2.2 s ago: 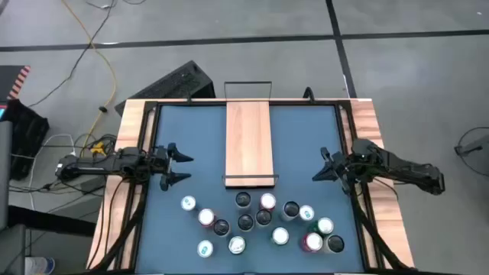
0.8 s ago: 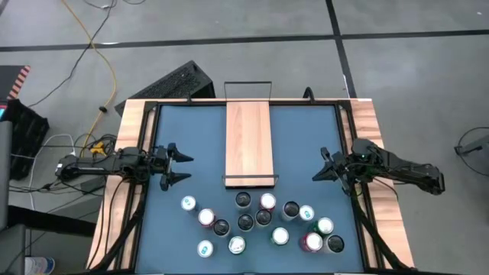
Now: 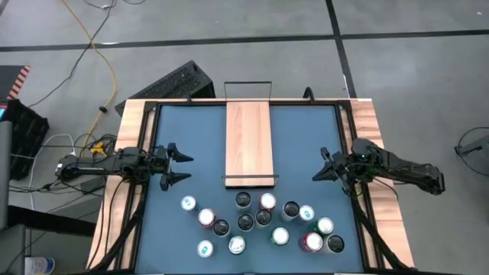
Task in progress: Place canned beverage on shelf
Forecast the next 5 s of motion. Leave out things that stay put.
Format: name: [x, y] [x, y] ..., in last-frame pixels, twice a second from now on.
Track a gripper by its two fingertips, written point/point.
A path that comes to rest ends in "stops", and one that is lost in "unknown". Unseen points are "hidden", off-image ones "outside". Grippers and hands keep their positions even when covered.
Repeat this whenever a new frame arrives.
robot's left gripper: [194, 161]/[192, 175] [194, 161]/[191, 175] [193, 156]/[191, 165] [191, 150]/[191, 155] [192, 151]/[191, 151] [191, 151]/[191, 151] [190, 147]/[190, 148] [190, 147]/[190, 147] [190, 147]/[190, 147] [190, 147]/[190, 147] [188, 142]/[183, 143]
robot's right gripper: [312, 179]/[312, 179] [312, 179]/[312, 179] [312, 179]/[312, 179] [311, 175]/[311, 175] [308, 165]/[308, 165] [307, 158]/[307, 158] [309, 153]/[309, 153] [309, 152]/[309, 152] [309, 150]/[309, 150] [314, 148]/[314, 148] [326, 138]/[324, 135]

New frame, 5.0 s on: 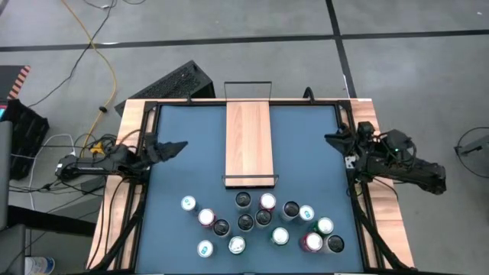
robot's left gripper: [188, 142]/[183, 143] [172, 123]/[166, 130] [194, 129]/[197, 142] [189, 121]/[192, 138] [191, 122]/[194, 139] [192, 123]/[194, 139] [191, 124]/[194, 141] [191, 126]/[195, 142] stops
robot's right gripper: [326, 138]/[324, 135] [322, 139]/[320, 132] [324, 157]/[323, 149] [321, 205]/[319, 200] [320, 229]/[319, 223] [304, 206]/[303, 198] [300, 206]/[297, 187] [292, 210]/[289, 189] [288, 219]/[284, 198] [290, 220]/[286, 200] [291, 222]/[286, 203]

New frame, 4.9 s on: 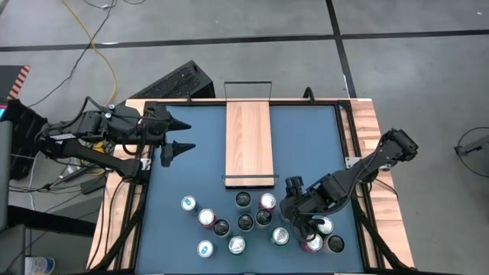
silver can with black lid: [290, 212] hidden hidden hidden [291, 206] [283, 186] [268, 152] [249, 121] [241, 111] [262, 100] hidden
robot's left gripper: [192, 128]/[196, 145] [192, 127]/[196, 145] [191, 128]/[195, 145] [191, 128]/[195, 145] [191, 128]/[195, 145] [191, 128]/[195, 145] [191, 126]/[196, 143] [190, 124]/[196, 141] [189, 121]/[196, 138] [185, 111]/[195, 125] [183, 106]/[194, 118]
robot's right gripper: [290, 220]/[285, 201] [290, 224]/[286, 207] [291, 223]/[287, 207] [291, 221]/[288, 208] [295, 213]/[293, 199] [291, 199]/[291, 183] [272, 152]/[278, 140] [249, 120]/[256, 110] [242, 108]/[250, 99] [264, 98]/[271, 89] [265, 102]/[271, 93]

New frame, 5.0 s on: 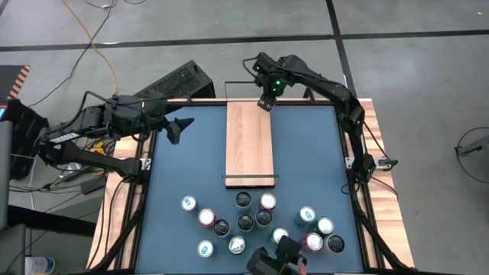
silver can with black lid: hidden hidden [258, 109] [258, 111] [257, 113] [257, 114] [257, 113] [257, 113] [252, 110] [246, 106] [244, 104]
robot's left gripper: [183, 106]/[194, 118] [183, 106]/[194, 118] [183, 105]/[194, 117] [183, 105]/[194, 117] [186, 106]/[197, 119] [181, 98]/[193, 110] [169, 92]/[183, 103] stops
robot's right gripper: [265, 102]/[271, 93] [263, 102]/[269, 93] [257, 109]/[262, 100] [254, 115]/[258, 104] [251, 112]/[255, 99] [266, 87]/[268, 78] [267, 103]/[267, 103] [263, 113]/[263, 113] [258, 112]/[258, 112] [247, 109]/[247, 109] [250, 112]/[250, 112]

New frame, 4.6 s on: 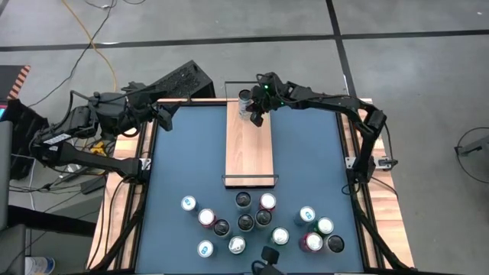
silver can with black lid: [245, 105] [244, 103] [243, 102] [241, 101] [239, 100] [238, 99] stops
robot's right gripper: [246, 108]/[246, 108] [252, 110]/[252, 110] [250, 104]/[250, 104] [248, 97]/[248, 97] [248, 99]/[248, 99] [244, 102]/[244, 102] [246, 101]/[246, 101] [244, 97]/[244, 97] [243, 101]/[243, 101] [243, 97]/[243, 97] [243, 95]/[243, 95]

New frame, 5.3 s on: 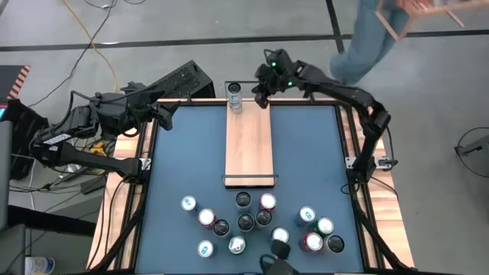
robot's left gripper: [167, 91]/[181, 101] [170, 94]/[183, 105] [173, 97]/[185, 110] [178, 102]/[188, 117] [189, 122]/[194, 136] [190, 137]/[193, 150] [188, 143]/[191, 156] [187, 146]/[190, 159] [187, 146]/[191, 160] [187, 144]/[191, 158] [186, 142]/[191, 155]
robot's right gripper: [252, 91]/[252, 91] [289, 123]/[289, 123] [308, 180]/[311, 174] [319, 218]/[326, 208] [294, 222]/[297, 209] [276, 229]/[276, 215] [252, 225]/[250, 211] [243, 230]/[236, 214] [246, 235]/[237, 218] [247, 233]/[239, 217] [248, 230]/[242, 216]

